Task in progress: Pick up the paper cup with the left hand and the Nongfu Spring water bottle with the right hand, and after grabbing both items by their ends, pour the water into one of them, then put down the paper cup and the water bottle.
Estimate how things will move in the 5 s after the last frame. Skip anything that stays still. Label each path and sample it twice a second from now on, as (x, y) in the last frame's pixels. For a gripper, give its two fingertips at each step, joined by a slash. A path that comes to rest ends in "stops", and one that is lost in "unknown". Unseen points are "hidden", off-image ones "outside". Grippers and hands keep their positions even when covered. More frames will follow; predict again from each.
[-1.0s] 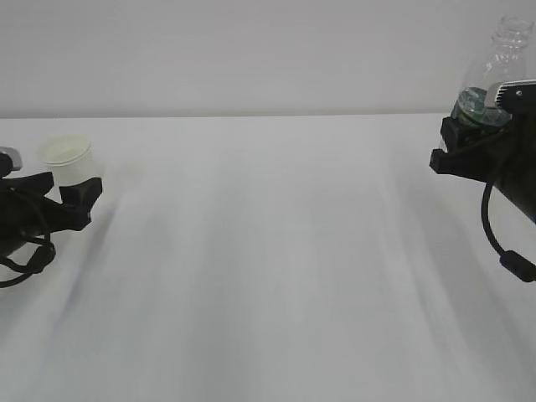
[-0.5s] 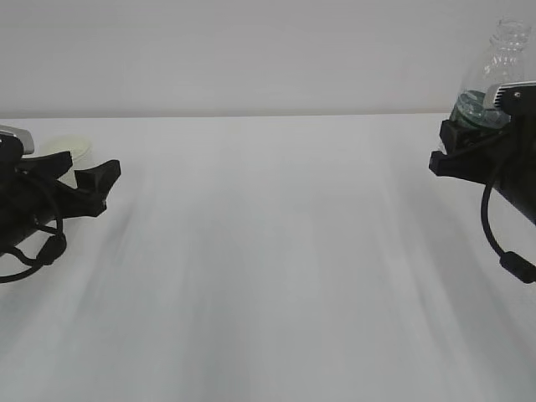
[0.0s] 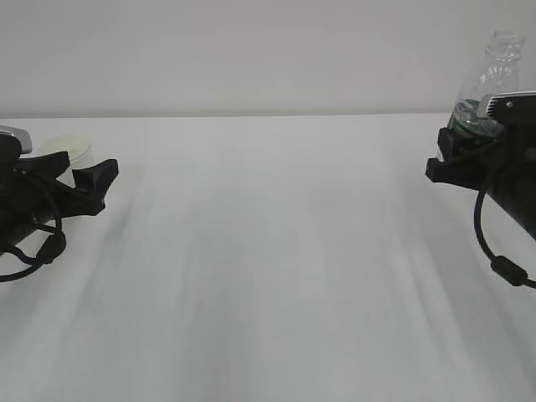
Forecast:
clear water bottle with green label: (477, 112) (454, 137) (437, 144) (422, 141) (408, 155) (401, 157) (397, 159) stops
robot's left gripper: (76, 158)/(116, 165) (75, 158)/(115, 165) (75, 158)/(115, 165) (75, 158)/(115, 165) (75, 158)/(115, 165) (75, 158)/(115, 165) (75, 158)/(115, 165) (75, 158)/(115, 165) (75, 158)/(115, 165) (65, 131)/(106, 138) (38, 92)/(84, 98)
robot's right gripper: (445, 138)/(478, 134) (427, 160)/(458, 158) (411, 170)/(440, 167) (398, 159)/(426, 155) (383, 177)/(408, 172) (377, 177)/(404, 171) (370, 171)/(406, 164) (373, 184)/(409, 177) (380, 199)/(417, 194) (394, 176)/(434, 170) (408, 144)/(451, 138)

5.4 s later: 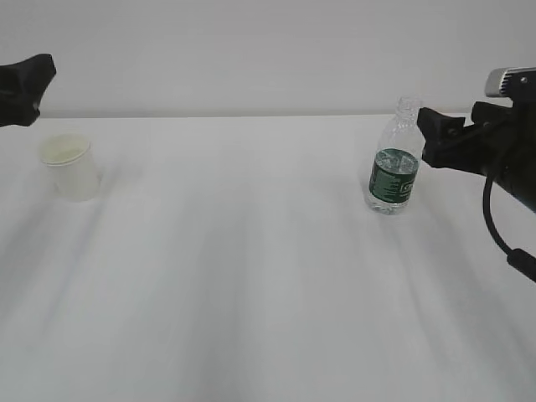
robot's left gripper: (2, 53)/(52, 58) outside outside stops
robot's right gripper: (422, 120)/(469, 113) (452, 85)/(505, 78) (504, 58)/outside outside outside stops

